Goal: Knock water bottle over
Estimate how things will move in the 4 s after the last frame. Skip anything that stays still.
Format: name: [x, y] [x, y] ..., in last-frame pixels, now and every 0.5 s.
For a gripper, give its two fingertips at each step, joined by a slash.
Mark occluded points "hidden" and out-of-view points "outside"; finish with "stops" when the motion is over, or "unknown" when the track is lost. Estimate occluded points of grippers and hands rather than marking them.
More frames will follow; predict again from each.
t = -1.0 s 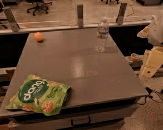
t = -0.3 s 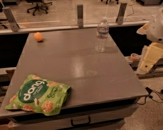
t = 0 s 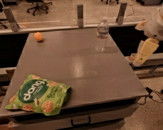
clear plastic water bottle: [102, 36] [102, 36] [102, 36] [93, 40] [84, 45] [75, 46] [72, 46] [71, 44] [71, 45]
robot gripper with yellow fingers: [136, 28]/[136, 64] [126, 26]/[123, 58] [114, 26]/[111, 53] [106, 29]/[105, 55] [98, 31]/[99, 57] [97, 32]/[99, 60] [98, 32]/[100, 60] [109, 22]/[109, 52] [125, 4]/[122, 39]

